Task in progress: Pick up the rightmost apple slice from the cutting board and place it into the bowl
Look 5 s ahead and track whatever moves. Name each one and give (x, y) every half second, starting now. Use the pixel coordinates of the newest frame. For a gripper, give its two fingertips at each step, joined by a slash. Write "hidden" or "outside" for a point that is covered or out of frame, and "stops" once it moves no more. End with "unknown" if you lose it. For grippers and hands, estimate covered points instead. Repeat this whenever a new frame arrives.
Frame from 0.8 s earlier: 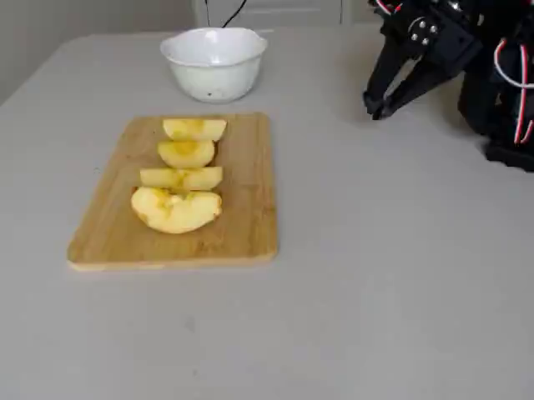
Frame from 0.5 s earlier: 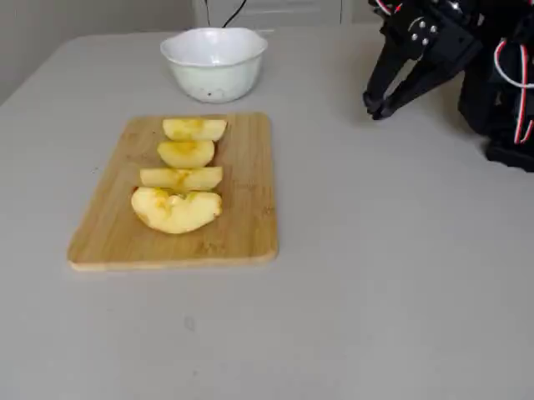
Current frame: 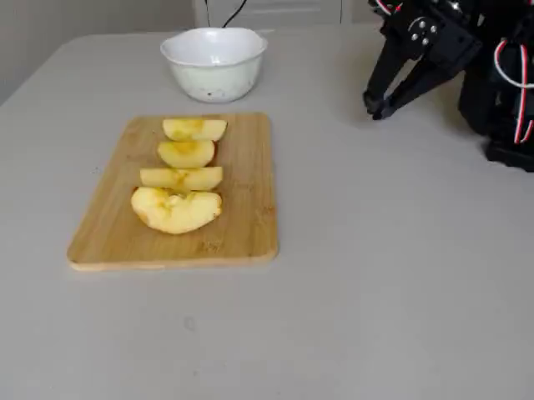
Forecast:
apple slice: (194, 129) (194, 129) (194, 129) (194, 129) (194, 129) (194, 129) (194, 129) (197, 128) (208, 124) (227, 125) (230, 126)
black gripper: (370, 112)/(376, 118) (370, 112)/(376, 118) (371, 117)/(378, 122) (372, 119)/(378, 123) (351, 78)/(355, 77) (237, 88)/(270, 77) (189, 118)/(233, 102) (182, 135)/(221, 116) (190, 125)/(207, 117) (197, 135)/(221, 119) (209, 140)/(231, 122)

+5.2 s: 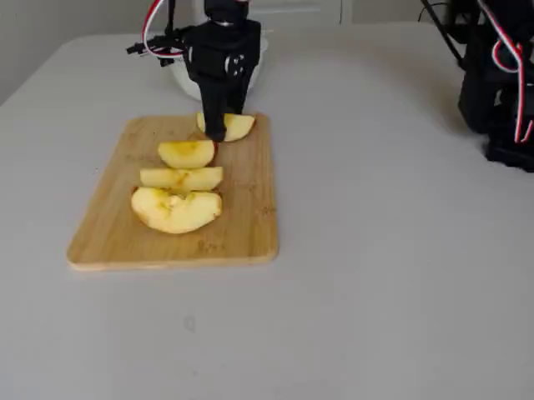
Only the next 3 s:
apple slice: (227, 126) (229, 112) (210, 19) (211, 19) hidden hidden hidden
black gripper: (216, 140)/(232, 123) (219, 124)/(237, 107) outside (195, 23)/(224, 21) (174, 14)/(229, 28) outside (370, 101)/(376, 107)

